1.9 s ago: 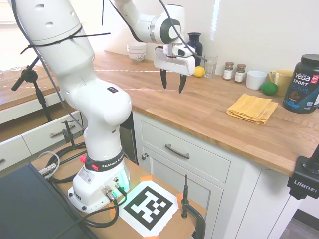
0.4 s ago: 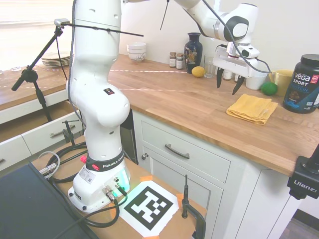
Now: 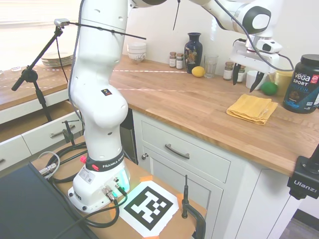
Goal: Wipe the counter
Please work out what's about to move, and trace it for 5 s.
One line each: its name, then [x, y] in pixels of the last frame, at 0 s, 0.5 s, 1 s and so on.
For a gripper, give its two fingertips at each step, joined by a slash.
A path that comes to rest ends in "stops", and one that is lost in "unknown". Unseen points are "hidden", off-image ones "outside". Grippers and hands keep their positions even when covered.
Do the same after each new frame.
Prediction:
folded yellow cloth: [252, 109] [252, 109] [252, 109] [252, 108] [251, 108] [249, 107] [244, 106] [236, 103] [217, 97] [201, 92] [183, 88]
gripper: [255, 90]/[239, 84] [265, 99]/[249, 91] [259, 106]/[244, 99] [259, 106]/[244, 99] [257, 105]/[246, 100] [254, 104]/[249, 101] [251, 103]/[251, 102] [237, 98]/[237, 98] [216, 91]/[216, 91] [201, 87]/[201, 87] [184, 84]/[184, 84]

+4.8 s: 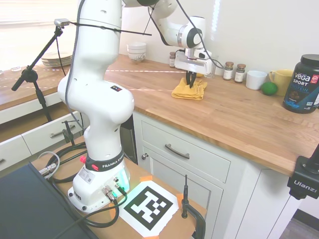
folded yellow cloth: [189, 89] [173, 86] [159, 84] [154, 84] [161, 85] [178, 89] [200, 95] [222, 102] [244, 110] [262, 116] [267, 118]
gripper: [190, 85]/[190, 85] [174, 82]/[174, 82] [159, 81]/[159, 81] [155, 81]/[155, 81] [159, 81]/[159, 81] [180, 85]/[180, 85] [202, 89]/[202, 89] [222, 97]/[222, 97] [245, 104]/[245, 104] [267, 112]/[267, 112] [269, 113]/[269, 113]

